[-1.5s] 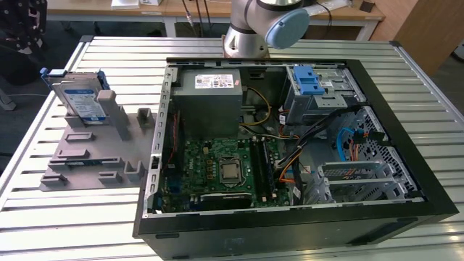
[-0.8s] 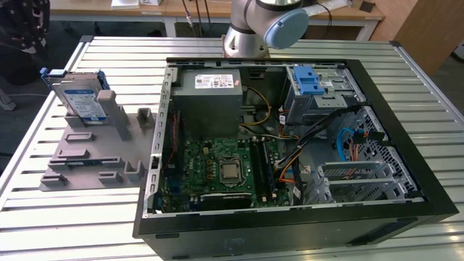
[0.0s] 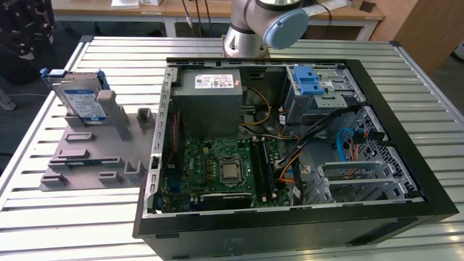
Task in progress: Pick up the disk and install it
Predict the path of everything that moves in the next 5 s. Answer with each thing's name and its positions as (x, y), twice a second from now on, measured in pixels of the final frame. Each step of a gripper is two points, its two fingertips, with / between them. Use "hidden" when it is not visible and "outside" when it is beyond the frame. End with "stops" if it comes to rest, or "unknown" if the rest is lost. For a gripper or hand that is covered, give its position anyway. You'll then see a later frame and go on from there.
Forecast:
gripper: (52, 60)/(43, 68) (55, 59)/(42, 72) (56, 60)/(44, 76) (58, 62)/(48, 77) (61, 65)/(51, 80) (63, 68)/(53, 84) (65, 72)/(56, 88) (67, 75)/(58, 91) (69, 79)/(61, 94) (71, 82)/(63, 97) (71, 87)/(66, 96)

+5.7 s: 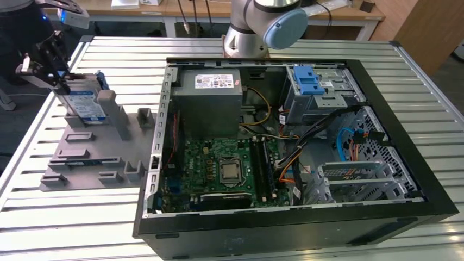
hard disk in blue caddy: (83, 98) (83, 98) (83, 98) (83, 98) (83, 97) (83, 97) (82, 94) (81, 91) (79, 87) (77, 84) (75, 80)
gripper: (71, 87)/(66, 96) (71, 85)/(65, 96) (70, 85)/(64, 95) (70, 84)/(64, 95) (70, 84)/(64, 94) (69, 84)/(65, 92) (68, 81)/(63, 90) (66, 78)/(61, 86) (64, 74)/(59, 83) (61, 70)/(56, 79) (59, 66)/(54, 75)

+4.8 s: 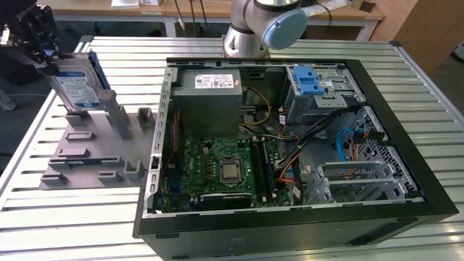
hard disk in blue caddy: (76, 82) (74, 78) (72, 73) (70, 69) (66, 63) (63, 58) (59, 52) (55, 44) (50, 36) (46, 28) (42, 21)
gripper: (60, 68)/(55, 76) (57, 63)/(52, 72) (55, 59)/(49, 67) (52, 54)/(46, 62) (47, 47)/(41, 56) (43, 41)/(37, 49) (39, 34)/(32, 42) (35, 27)/(28, 35) (30, 18)/(22, 26) (23, 7)/(15, 15) outside/(8, 5)

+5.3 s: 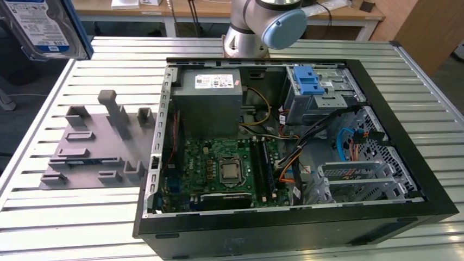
hard disk in blue caddy: (39, 17) (36, 20) (32, 23) (29, 26) (25, 29) (33, 31) (38, 33) (44, 35) (44, 37) (45, 38) (47, 40)
gripper: outside outside outside (0, 0)/outside outside (6, 5)/outside (13, 6)/(2, 15) (17, 8)/(7, 17) (19, 10)/(9, 19) (20, 12)/(10, 21) (21, 14)/(11, 24)

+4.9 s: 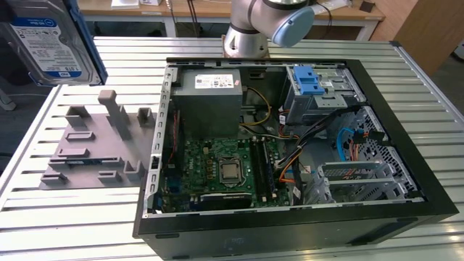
hard disk in blue caddy: (46, 40) (49, 42) (52, 44) (58, 46) (69, 47) (80, 48) (90, 49) (99, 51) (107, 53) (116, 55) (126, 56)
gripper: (21, 13)/(11, 23) (23, 15)/(13, 25) (27, 17)/(17, 28) (31, 19)/(22, 30) (44, 21)/(35, 31) (58, 22)/(49, 32) (68, 23)/(60, 34) (76, 26)/(69, 36) (84, 27)/(77, 38) (93, 29)/(86, 40) (104, 31)/(98, 42)

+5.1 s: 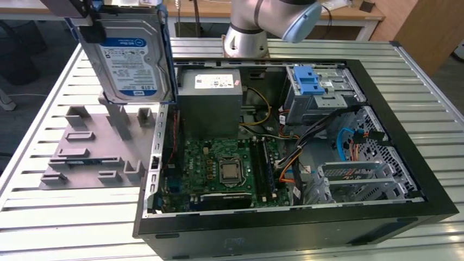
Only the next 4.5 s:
hard disk in blue caddy: (128, 57) (140, 57) (150, 58) (160, 58) (170, 58) (179, 58) (189, 58) (200, 59) (208, 59) (217, 60)
gripper: (106, 32)/(100, 43) (116, 33)/(111, 44) (128, 33)/(123, 45) (139, 33)/(135, 45) (149, 34)/(145, 45) (159, 34)/(157, 45) (170, 34)/(168, 46) (181, 35)/(179, 46) (189, 36)/(188, 47) (196, 36)/(195, 48)

